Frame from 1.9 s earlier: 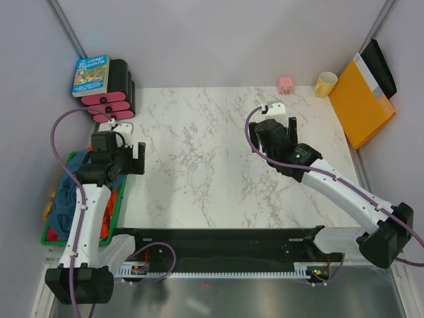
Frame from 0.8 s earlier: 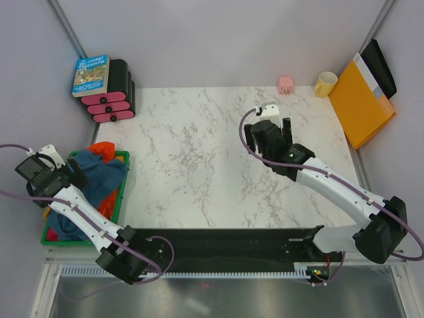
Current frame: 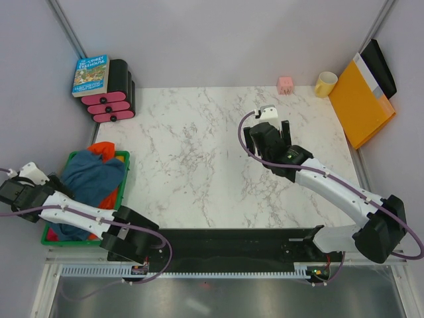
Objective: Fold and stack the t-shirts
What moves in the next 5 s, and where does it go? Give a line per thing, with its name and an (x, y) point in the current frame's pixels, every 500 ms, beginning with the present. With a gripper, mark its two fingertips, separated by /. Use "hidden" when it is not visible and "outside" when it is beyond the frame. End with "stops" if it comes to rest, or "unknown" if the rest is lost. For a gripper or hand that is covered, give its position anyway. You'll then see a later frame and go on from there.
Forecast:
blue t-shirt: (85, 191) (85, 191) (111, 151) (184, 144) (227, 152) (232, 162) (232, 162) (232, 162) (236, 160) stops
robot's left gripper: (55, 205)/(70, 195) (66, 190)/(66, 190) (129, 94)/(129, 94) (206, 79)/(206, 79) (188, 98)/(208, 114) (150, 135)/(171, 145) (150, 146)/(171, 155) (152, 150)/(173, 158) (157, 150)/(176, 158) (190, 170)/(204, 182) (191, 177)/(204, 187)
robot's right gripper: (255, 142)/(279, 138) (254, 143)/(278, 140) (253, 136)/(277, 134) (262, 136)/(287, 135) (271, 138)/(298, 139) (264, 150)/(285, 148) (261, 149)/(276, 149) (266, 154)/(266, 154) (281, 140)/(281, 140) (292, 145)/(292, 145) (291, 146)/(291, 146)

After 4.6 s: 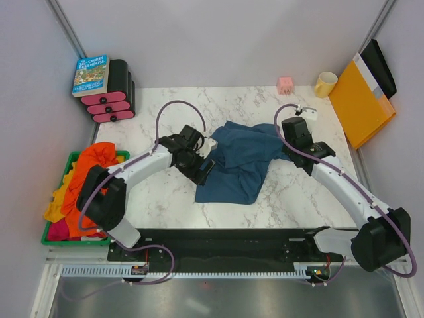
blue t-shirt: (237, 160) (237, 160) (237, 160) (241, 152) (217, 148) (207, 148) (210, 150) stops
robot's left gripper: (190, 173)/(204, 184) (193, 178)/(204, 187) (201, 186)/(201, 186) (186, 159)/(186, 159) (116, 103)/(116, 103) (129, 127)/(129, 127) (138, 156)/(138, 156) (145, 140)/(145, 140) (142, 142)/(156, 143) (157, 161)/(168, 163) (151, 156)/(162, 158)
robot's right gripper: (292, 145)/(292, 145) (291, 146)/(291, 146) (290, 146)/(290, 146) (295, 124)/(295, 124) (318, 112)/(318, 112) (318, 131)/(318, 131) (313, 157)/(313, 157) (305, 136)/(305, 136) (300, 132)/(309, 135) (302, 138)/(309, 140) (303, 139)/(309, 141)

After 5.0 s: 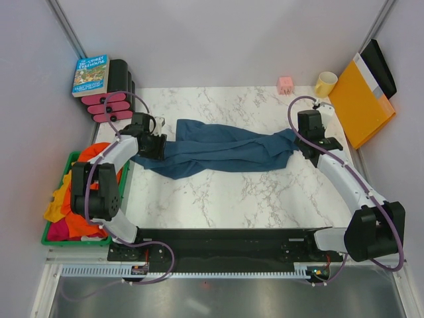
blue t-shirt: (211, 150) (211, 150) (211, 150) (211, 150) (211, 150) (211, 150) (213, 149) (213, 128) (229, 135) (227, 160) (221, 163)
robot's left gripper: (152, 157)/(163, 159) (152, 162)/(160, 163) (156, 160)/(156, 160) (155, 157)/(155, 157) (155, 155)/(155, 155) (155, 156)/(155, 156) (154, 154)/(154, 154) (126, 91)/(126, 91) (87, 112)/(87, 112) (64, 114)/(64, 114) (109, 99)/(109, 99)
robot's right gripper: (303, 138)/(309, 140) (303, 141)/(309, 143) (303, 145)/(307, 147) (309, 147)/(319, 151) (294, 146)/(302, 150) (294, 142)/(300, 145) (301, 140)/(301, 140) (337, 72)/(337, 72) (369, 85)/(369, 85) outside (339, 68)/(339, 68)

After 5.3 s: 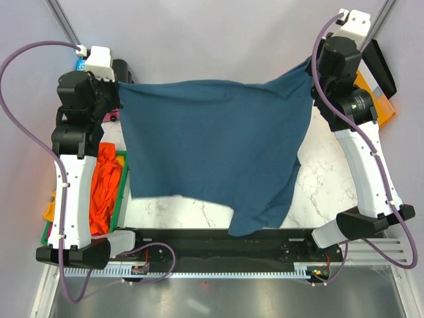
blue t-shirt: (219, 146) (226, 121) (223, 153) (217, 174) (220, 159) (222, 152) (221, 155) (221, 159) (221, 164) stops
robot's left gripper: (116, 84)/(116, 84) (70, 94)/(70, 94) (46, 105)/(46, 105) (131, 103)/(131, 103) (143, 102)/(143, 102) (142, 101)/(142, 101) (138, 102)/(138, 102) (136, 111)/(136, 111) (139, 126)/(139, 126) (139, 134)/(139, 134) (140, 141)/(140, 141)
robot's right gripper: (324, 51)/(324, 51) (392, 52)/(392, 52) outside (314, 81)/(314, 81) (292, 79)/(292, 79) (277, 76)/(277, 76) (281, 84)/(281, 84) (291, 96)/(291, 96) (295, 125)/(295, 125) (290, 147)/(290, 147) (289, 157)/(289, 157)

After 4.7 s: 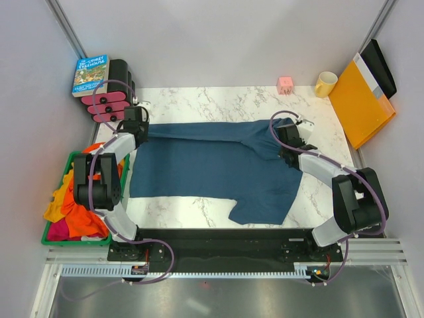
blue t-shirt: (221, 166) (221, 166) (221, 166) (221, 166) (229, 164) stops
robot's left gripper: (139, 136)/(139, 136) (133, 138)/(147, 141) (146, 117)/(149, 118) (151, 128)/(155, 129) (151, 132)/(154, 133) (150, 131)/(157, 133) (154, 136)/(160, 136) (149, 150)/(156, 152) (145, 169)/(154, 171) (142, 180)/(152, 182) (138, 189)/(147, 190)
robot's right gripper: (289, 153)/(289, 153) (282, 149)/(296, 155) (275, 122)/(275, 122) (271, 124)/(271, 124) (286, 137)/(286, 137) (282, 132)/(292, 137) (265, 149)/(272, 150) (274, 168)/(282, 169) (262, 185)/(272, 186) (262, 183)/(273, 184) (261, 179)/(271, 179)

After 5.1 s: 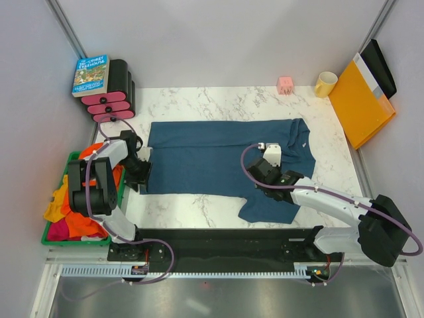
blue t-shirt: (232, 164) (232, 164) (235, 163) (235, 161) (234, 156) (233, 154) (233, 154) (232, 154) (231, 152) (230, 151) (229, 149)
robot's left gripper: (138, 190)/(147, 191) (144, 192)/(144, 192) (148, 175)/(148, 175) (151, 170)/(151, 170) stops
robot's right gripper: (260, 179)/(271, 179) (261, 177)/(271, 177) (269, 195)/(280, 197) (271, 202)/(275, 203) (266, 179)/(271, 181) (265, 165)/(276, 168) (265, 196)/(276, 199) (262, 189)/(273, 192) (263, 182)/(273, 186) (265, 172)/(269, 173) (266, 167)/(266, 167)

